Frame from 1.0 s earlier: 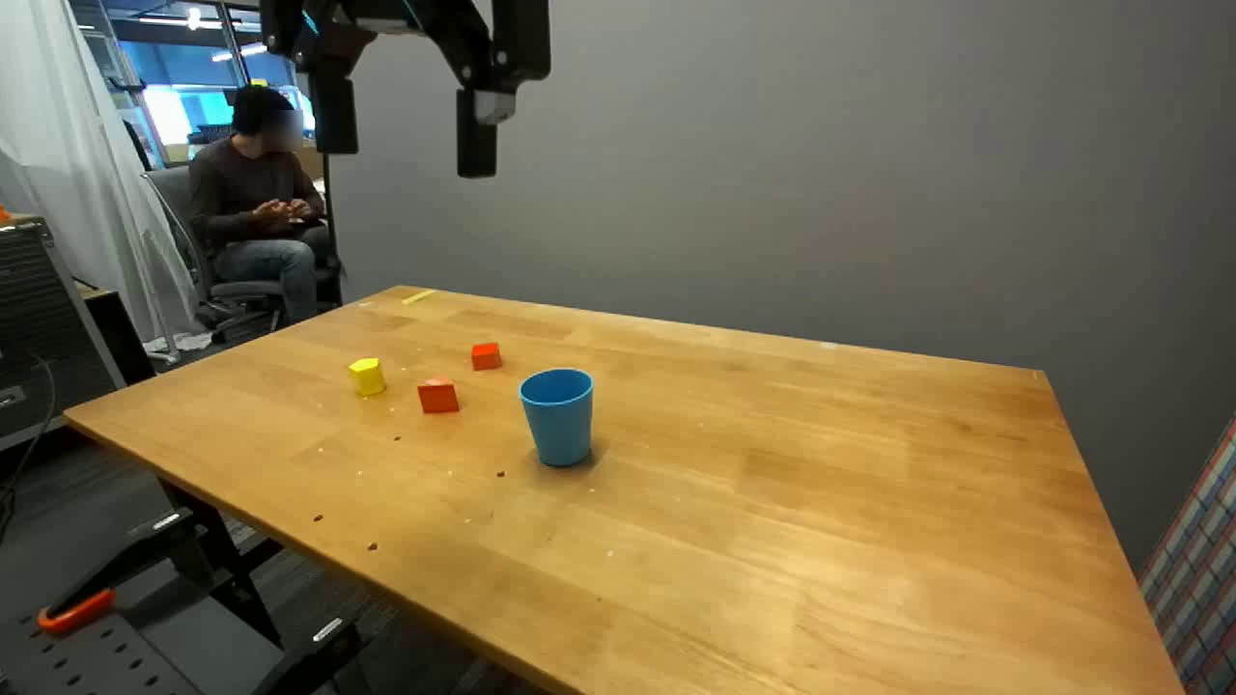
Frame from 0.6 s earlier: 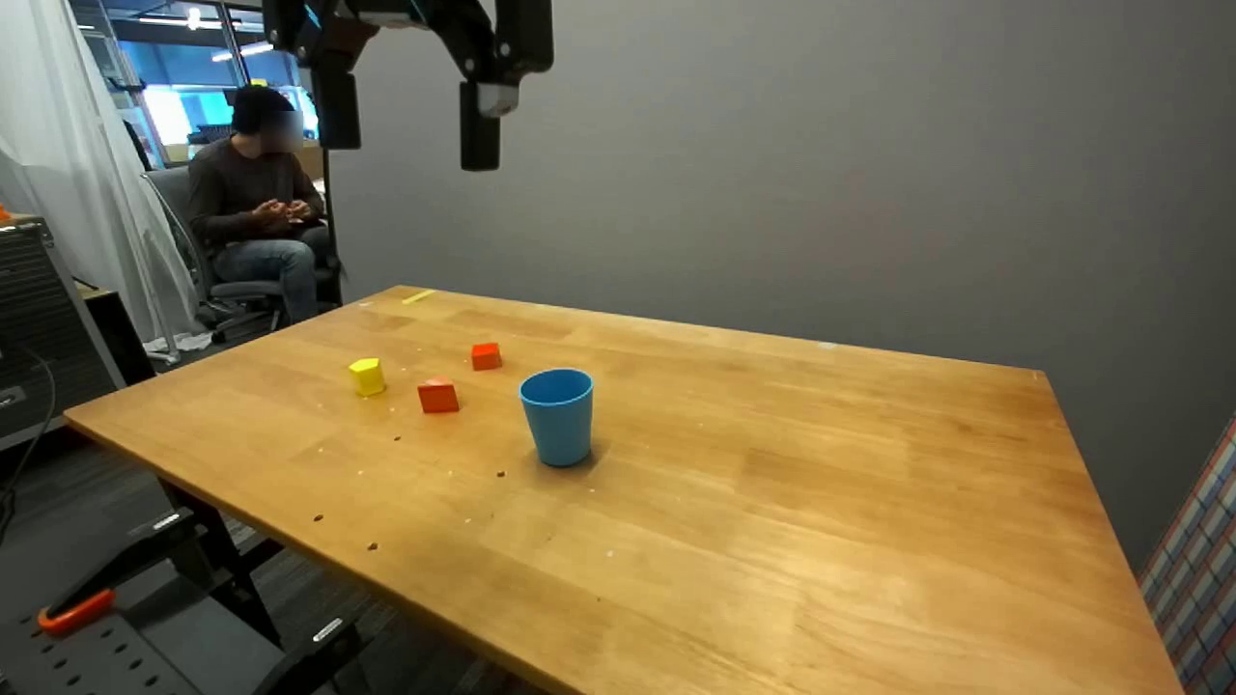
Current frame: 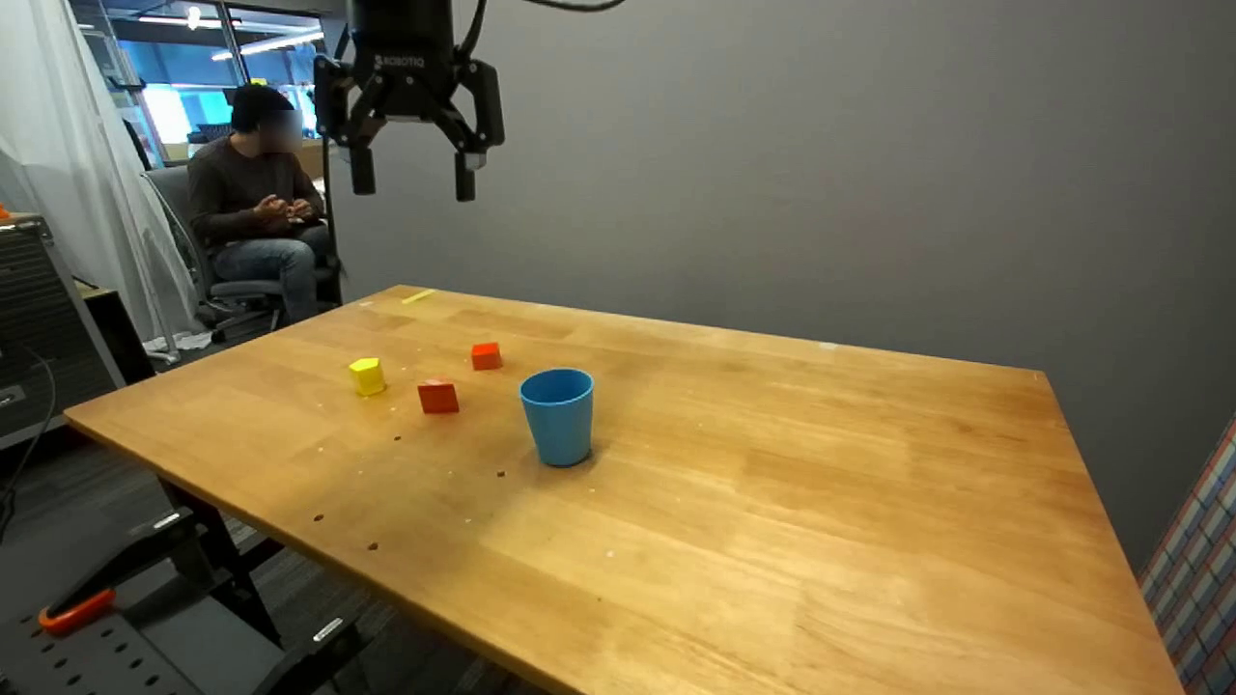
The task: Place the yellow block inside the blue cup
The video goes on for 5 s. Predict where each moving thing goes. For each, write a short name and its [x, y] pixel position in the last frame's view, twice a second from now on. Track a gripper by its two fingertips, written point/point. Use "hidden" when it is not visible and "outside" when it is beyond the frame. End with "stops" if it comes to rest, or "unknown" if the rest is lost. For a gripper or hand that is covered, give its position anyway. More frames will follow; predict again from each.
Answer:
yellow block: [367, 376] [367, 376] [367, 376] [367, 376] [367, 376] [367, 376] [367, 376] [372, 376] [388, 375] [462, 313] [533, 284]
gripper: [465, 202]/[371, 198] [461, 286]/[388, 278] [426, 348]/[360, 337] [391, 388]/[328, 376] [402, 383]/[342, 380] [403, 385]/[345, 384] [403, 383]/[349, 383] [396, 386]/[364, 386] [412, 382]/[389, 382] [488, 322]/[466, 322] [559, 298]/[539, 295]

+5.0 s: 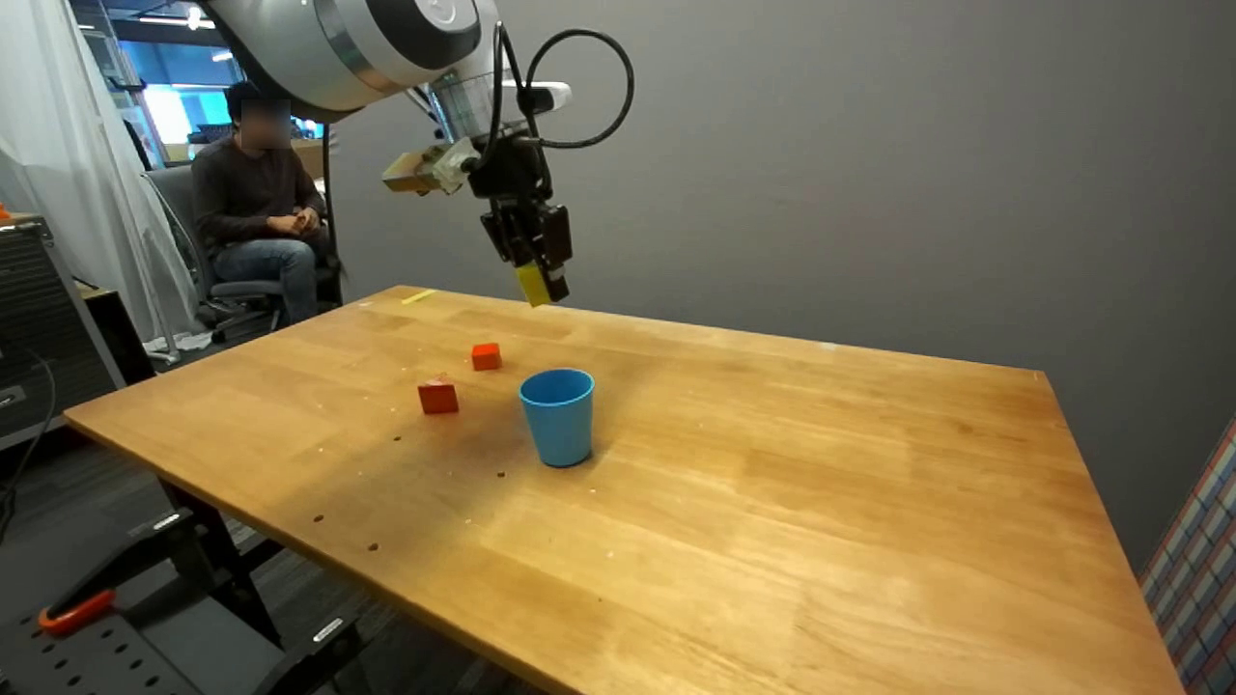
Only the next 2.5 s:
yellow block: [533, 284] [542, 320] [552, 356] hidden hidden hidden
gripper: [559, 298]/[539, 295] [580, 345]/[563, 334] [569, 385]/[555, 370] [579, 395]/[559, 370] [569, 376]/[538, 345] [531, 287]/[483, 273]

